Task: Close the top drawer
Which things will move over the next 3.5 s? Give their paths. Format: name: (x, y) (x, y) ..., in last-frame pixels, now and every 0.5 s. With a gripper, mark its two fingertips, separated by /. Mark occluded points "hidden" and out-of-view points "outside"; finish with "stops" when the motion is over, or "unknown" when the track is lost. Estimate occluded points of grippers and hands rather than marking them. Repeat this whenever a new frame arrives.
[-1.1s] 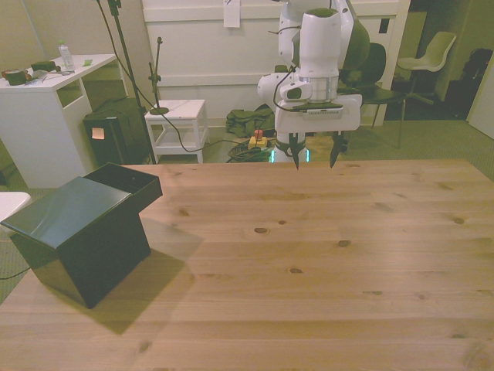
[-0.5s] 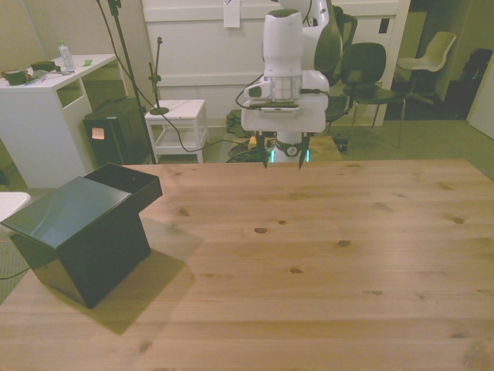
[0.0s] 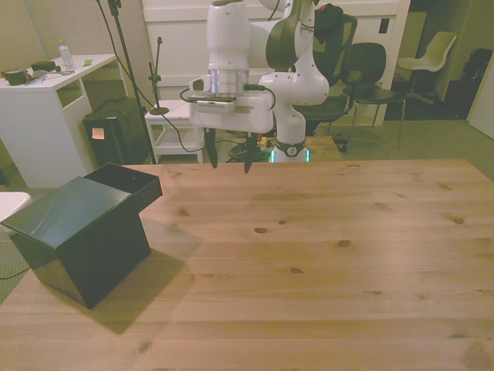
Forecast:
black top drawer: (108, 196) (108, 196) (108, 196) (108, 196) (107, 196) (101, 200) (90, 207) (77, 215)
robot gripper: (215, 168)/(246, 172) (178, 175)/(205, 182) (161, 175)/(183, 183) (157, 178)/(168, 183) (149, 180)/(153, 182) (138, 182)/(141, 184) (126, 187)/(129, 189) (114, 193)/(117, 194)

